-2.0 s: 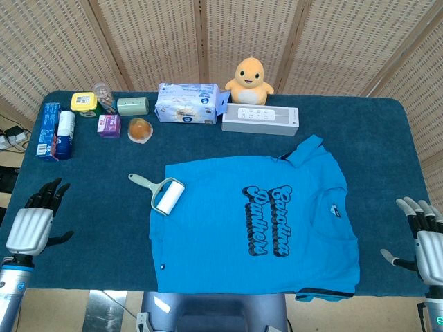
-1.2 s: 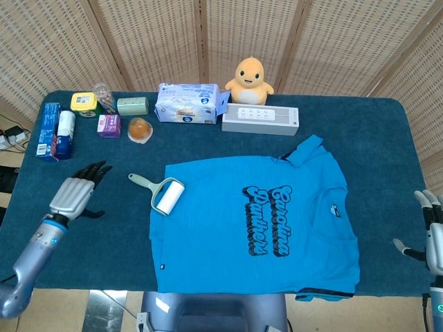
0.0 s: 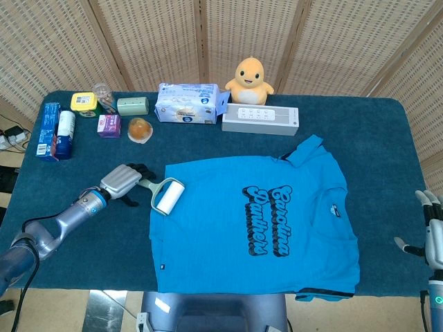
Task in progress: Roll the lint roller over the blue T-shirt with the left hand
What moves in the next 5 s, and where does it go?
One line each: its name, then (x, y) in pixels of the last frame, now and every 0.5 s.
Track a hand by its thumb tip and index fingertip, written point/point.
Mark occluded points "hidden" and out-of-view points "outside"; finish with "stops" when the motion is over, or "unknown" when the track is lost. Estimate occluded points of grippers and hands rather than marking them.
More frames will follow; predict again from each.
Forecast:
lint roller: (161, 193) (159, 197) (170, 199) (170, 196) (191, 190) (202, 192) (186, 197) (187, 197) (194, 199) (203, 201) (213, 203)
left robot hand: (138, 204)/(156, 177) (146, 203)/(155, 185) (148, 198)/(158, 189) (150, 197)/(159, 187) (174, 192)/(178, 182) (186, 194)/(190, 184) (172, 199)/(176, 189) (172, 199)/(176, 189) (179, 202)/(182, 192) (188, 203)/(191, 194) (197, 205)/(201, 196)

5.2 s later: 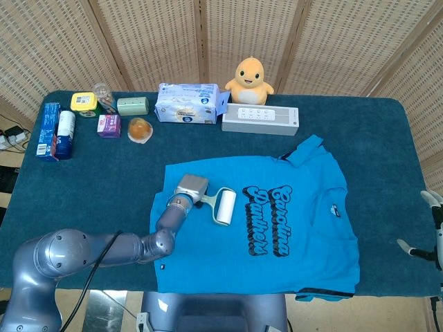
lint roller: (217, 204) (224, 206) (230, 208) (236, 210) (242, 211) (245, 212) (242, 212) (230, 207) (213, 202) (198, 199) (184, 196)
left robot hand: (201, 206)/(205, 196) (208, 208)/(213, 198) (215, 210)/(219, 200) (221, 212)/(226, 201) (228, 212)/(232, 202) (231, 214)/(236, 203) (227, 213)/(232, 203) (214, 209)/(219, 199) (198, 205)/(202, 194) (182, 202)/(186, 192) (169, 200)/(171, 190)

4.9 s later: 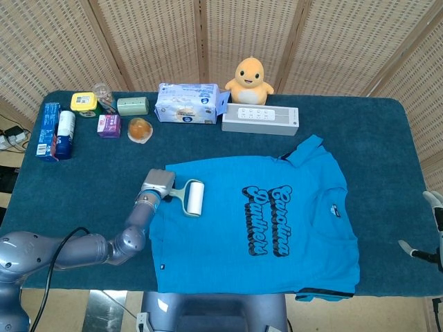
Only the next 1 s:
lint roller: (186, 196) (178, 194) (176, 203)
left robot hand: (170, 200)/(173, 190) (163, 199)/(165, 188) (161, 207)/(165, 191)

